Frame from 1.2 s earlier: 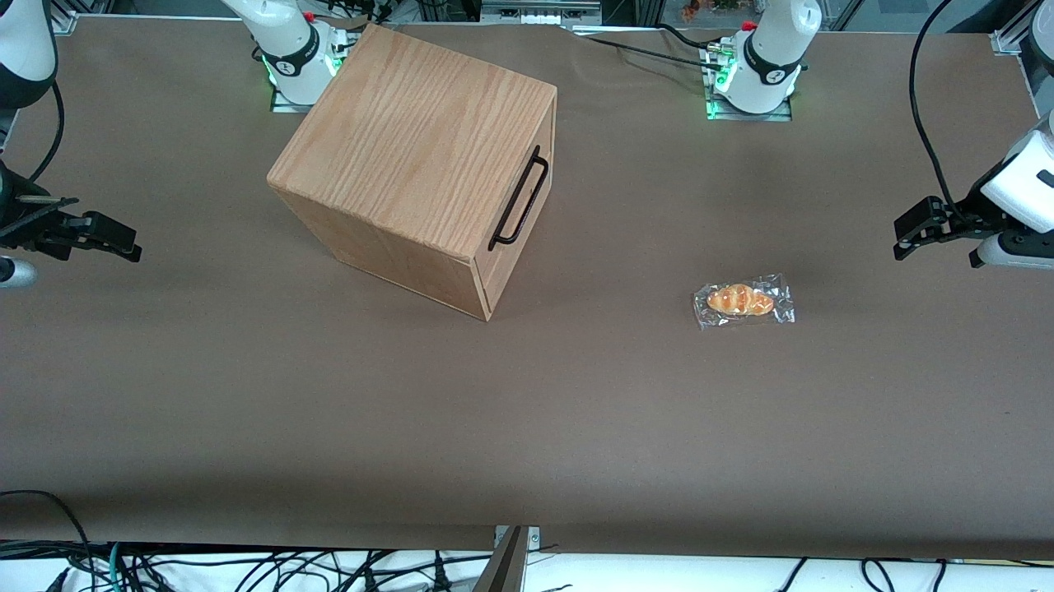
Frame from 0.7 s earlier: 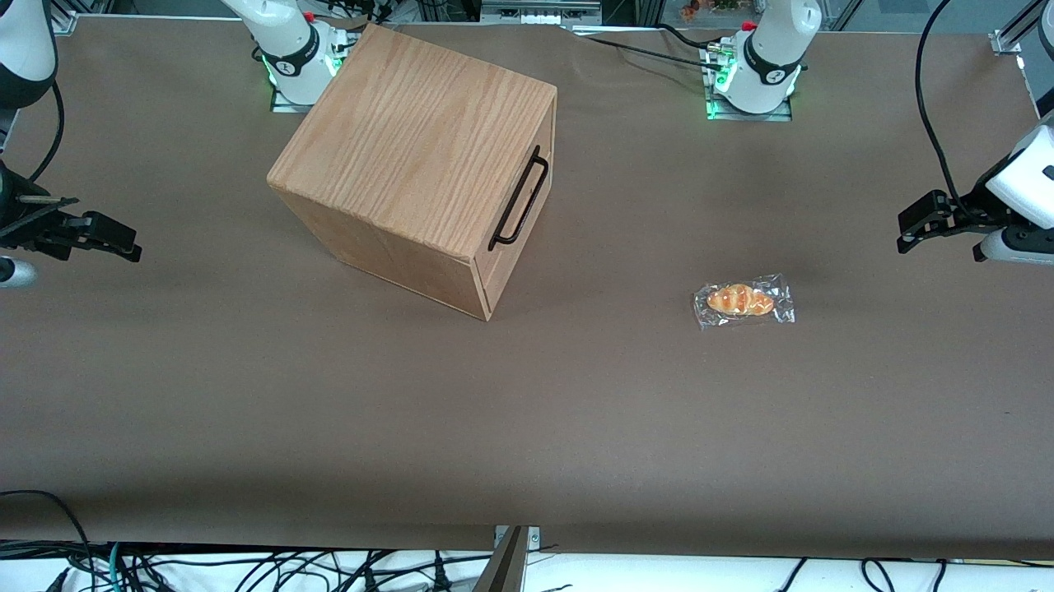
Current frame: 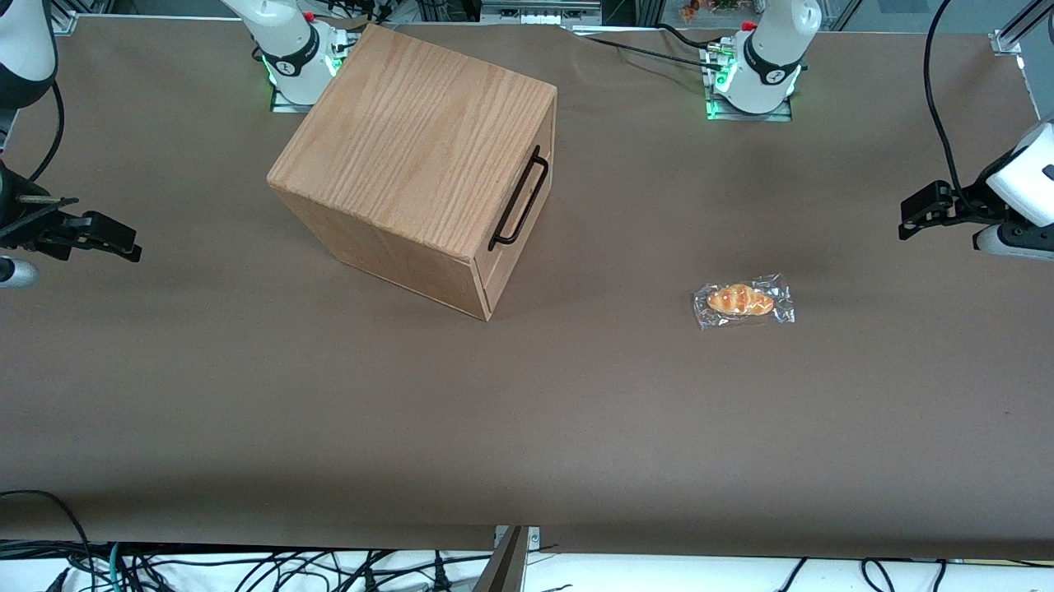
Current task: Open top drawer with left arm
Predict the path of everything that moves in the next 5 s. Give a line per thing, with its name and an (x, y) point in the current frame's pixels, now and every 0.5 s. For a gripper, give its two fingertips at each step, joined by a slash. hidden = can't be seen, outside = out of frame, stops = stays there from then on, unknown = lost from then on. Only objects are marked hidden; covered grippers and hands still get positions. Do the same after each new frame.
wooden top drawer with black handle: (450, 174) (450, 174) (450, 174) (450, 174) (450, 174) (450, 174) (450, 174) (450, 174) (462, 179) (488, 189) (517, 200)
gripper: (905, 233)/(974, 241) (902, 230)/(971, 238) (862, 212)/(928, 225) (726, 187)/(781, 214) (621, 184)/(671, 214) (548, 193)/(595, 219) (528, 194)/(572, 221) (526, 196)/(568, 222) (535, 199)/(578, 224) (574, 212)/(620, 232) (603, 222)/(649, 241)

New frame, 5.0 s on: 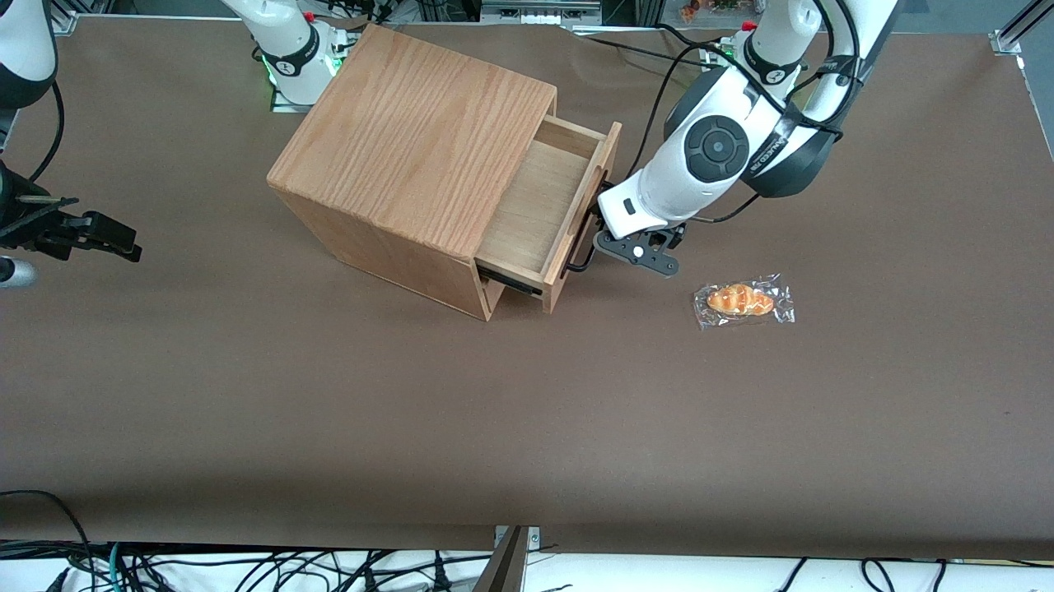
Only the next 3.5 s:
wooden top drawer with black handle: (516, 199) (539, 208) (562, 216) stops
gripper: (601, 221)/(647, 241) (619, 229)/(665, 249) (648, 242)/(695, 263) (654, 243)/(700, 264) (652, 237)/(698, 257) (644, 226)/(690, 247) (705, 229)/(757, 249) (830, 235)/(894, 245)

